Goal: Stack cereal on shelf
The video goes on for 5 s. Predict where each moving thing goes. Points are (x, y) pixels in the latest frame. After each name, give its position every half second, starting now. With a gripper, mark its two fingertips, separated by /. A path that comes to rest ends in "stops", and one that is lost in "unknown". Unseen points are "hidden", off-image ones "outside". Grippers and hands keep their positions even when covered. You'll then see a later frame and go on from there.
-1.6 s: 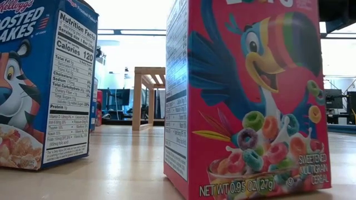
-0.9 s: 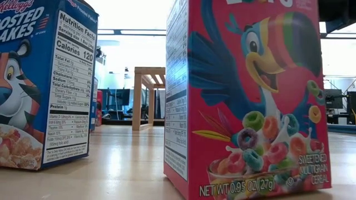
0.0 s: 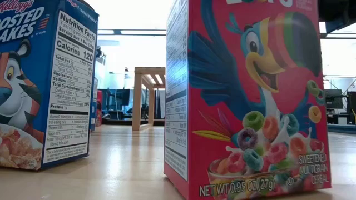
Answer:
green Apple Jacks cereal box: hidden hidden hidden hidden (157, 33) (169, 41) (174, 45) (176, 45) hidden hidden hidden
left gripper: outside outside outside outside (155, 28)/(150, 29) (168, 40)/(163, 41) (173, 44)/(169, 46) (177, 44)/(172, 46) (185, 44)/(180, 46) (191, 44)/(187, 46) (193, 50)/(189, 52)

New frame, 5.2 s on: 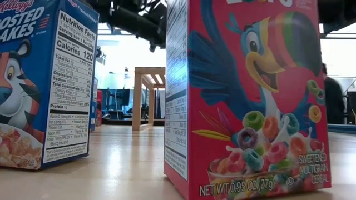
left gripper: (192, 54)/(189, 56) (191, 64)/(188, 66) (189, 68)/(186, 69) (185, 68)/(182, 69) (183, 68)/(181, 69) (182, 68)/(180, 69) (180, 67)/(178, 68) (176, 62)/(173, 63) (171, 57)/(168, 58) (157, 51)/(155, 52) (152, 55)/(151, 56)

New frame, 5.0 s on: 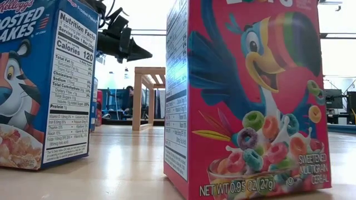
left gripper: (152, 56)/(151, 57) (152, 56)/(151, 57) (152, 56)/(150, 57) (149, 54)/(148, 56) (149, 51)/(148, 52) (151, 49)/(150, 51) (153, 48)/(151, 50) (153, 48)/(151, 50) (153, 48)/(151, 50) (152, 49)/(151, 52) (156, 55)/(154, 57)

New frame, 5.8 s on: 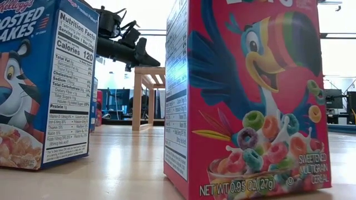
left gripper: (161, 64)/(159, 66) (162, 64)/(159, 66) (162, 65)/(160, 67) (163, 65)/(161, 67) (165, 65)/(162, 67) (165, 65)/(163, 67) (165, 65)/(163, 67) (159, 61)/(157, 62) (163, 61)/(161, 62) (164, 61)/(162, 63) (168, 65)/(165, 66)

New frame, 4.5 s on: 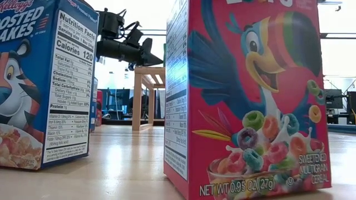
red Froot Loops cereal box: (248, 87) (248, 87) (248, 87) (248, 87) (248, 87) (248, 87) (248, 87) (248, 87) (250, 85) (233, 61) (208, 33)
left gripper: (164, 61)/(162, 63) (168, 65)/(165, 66) (162, 63)/(160, 64) (160, 58)/(159, 60) (156, 56)/(154, 57) (148, 54)/(146, 56) (146, 57)/(145, 59) (147, 61)/(146, 62) stops

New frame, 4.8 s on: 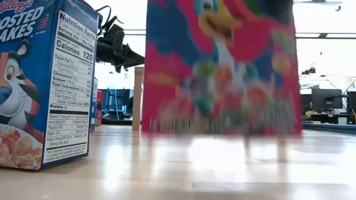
red Froot Loops cereal box: (220, 42) (189, 20) (198, 39) (203, 53) (202, 58) stops
right gripper: outside outside (196, 28)/(197, 31) (201, 47)/(202, 49) (201, 52)/(202, 54) (202, 52)/(203, 53) (203, 51)/(204, 53) (204, 51)/(205, 52) (206, 50)/(207, 52) (209, 46)/(210, 48) (214, 38)/(216, 39)

